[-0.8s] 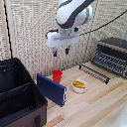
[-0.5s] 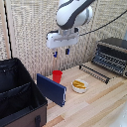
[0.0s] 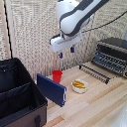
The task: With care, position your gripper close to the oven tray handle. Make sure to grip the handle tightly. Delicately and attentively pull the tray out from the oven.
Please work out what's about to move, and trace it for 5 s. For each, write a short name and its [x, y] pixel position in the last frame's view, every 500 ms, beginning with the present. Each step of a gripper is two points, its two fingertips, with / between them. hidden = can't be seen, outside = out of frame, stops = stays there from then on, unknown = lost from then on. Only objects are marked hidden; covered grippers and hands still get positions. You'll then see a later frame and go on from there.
gripper: [72, 52]/[63, 56] [78, 51]/[69, 57] [83, 50]/[75, 58] [89, 49]/[82, 57] [95, 49]/[88, 58] [99, 51]/[93, 59] [104, 52]/[98, 60] [108, 55]/[101, 62] [111, 56]/[104, 63] [111, 58]/[106, 63] [111, 58]/[110, 58]

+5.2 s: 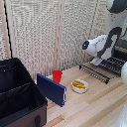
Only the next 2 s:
metal oven tray: [117, 58] [116, 58] [113, 59] [110, 60] [109, 62]
gripper: [111, 58]/[110, 58] [108, 58]/[108, 59] [102, 60]/[102, 61] [97, 62]/[96, 63] [95, 61]/[92, 66]

